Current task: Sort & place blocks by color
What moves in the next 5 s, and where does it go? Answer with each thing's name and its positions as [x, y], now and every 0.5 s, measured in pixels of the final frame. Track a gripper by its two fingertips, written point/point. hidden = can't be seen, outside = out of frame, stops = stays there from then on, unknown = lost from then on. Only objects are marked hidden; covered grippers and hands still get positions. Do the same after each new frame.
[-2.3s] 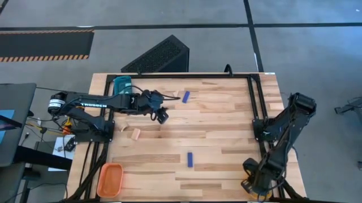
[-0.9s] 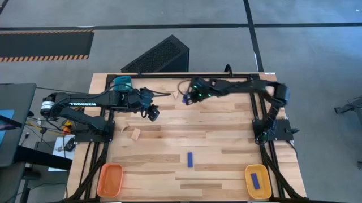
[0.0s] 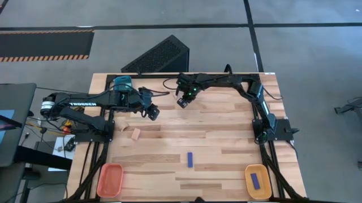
robot's left gripper: [152, 102]/[157, 106] [152, 102]/[157, 106] [151, 101]/[157, 105] [151, 102]/[157, 106] [151, 102]/[157, 106] [151, 102]/[156, 105] [150, 102]/[156, 105] [151, 103]/[156, 107] [149, 105]/[154, 109] [150, 101]/[155, 107] [150, 117]/[154, 123]
robot's right gripper: [185, 102]/[185, 102] [185, 100]/[185, 100] [187, 98]/[187, 98] [187, 95]/[187, 95] [194, 99]/[194, 99] [196, 104]/[196, 104] [191, 103]/[191, 103] [206, 113]/[206, 113] [203, 108]/[205, 105] [202, 117]/[207, 112] [210, 132]/[212, 130]

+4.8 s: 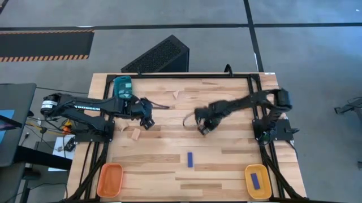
robot's left gripper: [147, 110]/[151, 116] [153, 121]/[157, 126] [156, 120]/[160, 126] [163, 118]/[166, 123] [164, 115]/[168, 119] [167, 117]/[171, 120] [169, 122]/[172, 126] [167, 137]/[169, 143] [159, 142]/[162, 147] [157, 140]/[160, 145] [158, 130]/[162, 134]
robot's right gripper: [208, 126]/[210, 125] [229, 147]/[232, 145] [252, 168]/[255, 167] [260, 180]/[262, 177] [257, 184]/[262, 179] [243, 176]/[248, 171] [208, 163]/[208, 154] [195, 159]/[189, 153] [196, 158]/[190, 155] [193, 158]/[192, 155] [214, 163]/[213, 160]

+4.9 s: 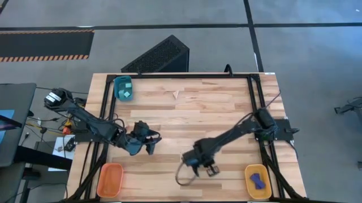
robot's left gripper: [158, 133]/[161, 137] [160, 125]/[164, 128] [160, 124]/[164, 127] [160, 122]/[164, 124] [161, 126]/[165, 128] [159, 130]/[163, 133] [140, 127]/[145, 132] [157, 105]/[160, 111] [159, 88]/[164, 93] stops
robot's right gripper: [209, 161]/[207, 159] [233, 170]/[233, 167] [264, 176]/[265, 172] [264, 187]/[266, 184] [255, 187]/[261, 179] [217, 165]/[223, 159] [175, 134]/[179, 129] [184, 90]/[188, 87] [184, 92]/[183, 84] [179, 87]/[178, 82] [175, 89]/[175, 85]

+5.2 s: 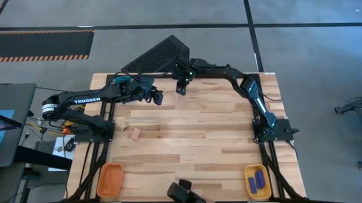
robot's left gripper: [157, 88]/[162, 91] [153, 91]/[158, 95] [153, 92]/[159, 96] [152, 89]/[158, 92] [175, 90]/[179, 94] [175, 91]/[180, 95] [176, 93]/[178, 95] [174, 95]/[174, 95] [174, 93]/[178, 96] stops
robot's right gripper: [176, 89]/[176, 88] [174, 90]/[174, 90] [173, 87]/[173, 87] [173, 84]/[173, 84] [192, 65]/[192, 65] [202, 66]/[202, 66] [199, 70]/[199, 70] [209, 66]/[209, 66] [224, 70]/[224, 70] [222, 87]/[222, 87] [213, 105]/[213, 105]

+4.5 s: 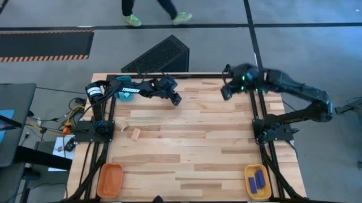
pink triangular block: hidden hidden hidden hidden [175, 97] [171, 99] [169, 92] [157, 108] [149, 132] hidden hidden
robot's left gripper: [175, 92]/[179, 96] [175, 91]/[180, 95] [174, 85]/[180, 89] [170, 93]/[177, 98] [172, 96]/[174, 99] [168, 97]/[170, 100] [166, 91]/[168, 94] [154, 104]/[156, 107] [149, 129]/[150, 133] [146, 150]/[145, 154] [114, 172]/[114, 177]
robot's right gripper: [222, 87]/[222, 87] [213, 105]/[213, 105] [216, 96]/[216, 96] [212, 101]/[212, 101] [208, 101]/[208, 101] [207, 99]/[207, 99] [207, 106]/[207, 106] [209, 112]/[209, 112] [204, 119]/[205, 119] [201, 146]/[201, 146] [196, 152]/[196, 152]

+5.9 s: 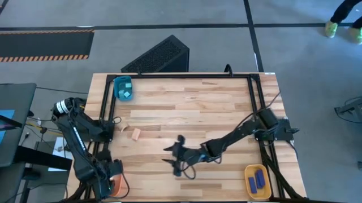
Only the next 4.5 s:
pink rectangular block: [136, 134] [136, 134] [136, 134] [136, 133] [136, 131] hidden hidden hidden hidden [169, 137]
robot's left gripper: [111, 167]/[112, 180] [111, 156]/[112, 169] [114, 138]/[116, 152] [114, 131]/[116, 144] [114, 130]/[116, 143] [114, 130]/[116, 143] [117, 125]/[121, 137] [124, 118]/[129, 128] [131, 126]/[137, 136] [149, 131]/[153, 140]
robot's right gripper: [163, 159]/[165, 150] [141, 147]/[145, 133] [136, 141]/[141, 127] [134, 141]/[139, 128] [133, 134]/[138, 123] [134, 134]/[138, 125] [143, 141]/[144, 131] [158, 142]/[158, 131] [168, 143]/[169, 132] [172, 146]/[173, 133]

